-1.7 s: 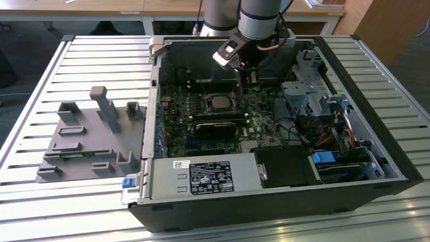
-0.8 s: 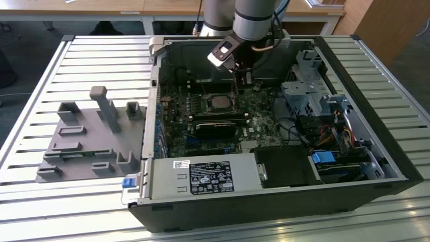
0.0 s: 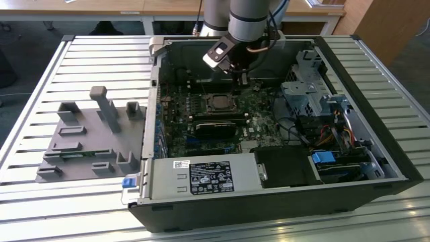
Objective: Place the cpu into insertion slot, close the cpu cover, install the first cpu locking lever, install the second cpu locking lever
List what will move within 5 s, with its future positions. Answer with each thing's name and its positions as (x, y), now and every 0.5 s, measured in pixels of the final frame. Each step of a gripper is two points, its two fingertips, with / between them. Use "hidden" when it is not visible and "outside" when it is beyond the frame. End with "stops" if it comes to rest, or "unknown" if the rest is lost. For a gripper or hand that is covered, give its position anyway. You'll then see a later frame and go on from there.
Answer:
gripper: (235, 98)/(234, 97) (232, 99)/(232, 98) (231, 99)/(230, 99) (229, 99)/(229, 99) (227, 99)/(227, 99) (225, 100)/(225, 99) stops

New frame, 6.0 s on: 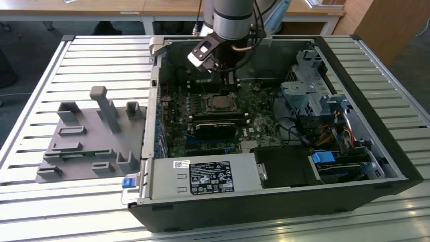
gripper: (223, 97)/(223, 97) (224, 97)/(223, 96) (224, 95)/(224, 95) (224, 94)/(224, 94) (224, 94)/(224, 93) (224, 93)/(224, 93) (224, 93)/(224, 92) (224, 91)/(224, 91) (224, 90)/(224, 90) (225, 89)/(224, 88) (225, 87)/(225, 86)

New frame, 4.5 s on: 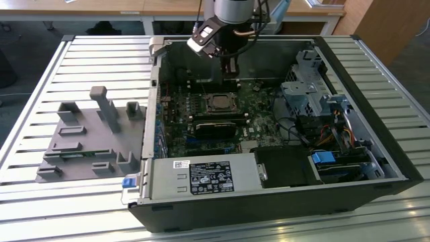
gripper: (225, 89)/(224, 88) (225, 87)/(225, 86) (225, 85)/(225, 84) (225, 83)/(225, 83) (225, 82)/(225, 81) (226, 80)/(226, 79) (226, 78)/(226, 78) (226, 77)/(226, 76) stops

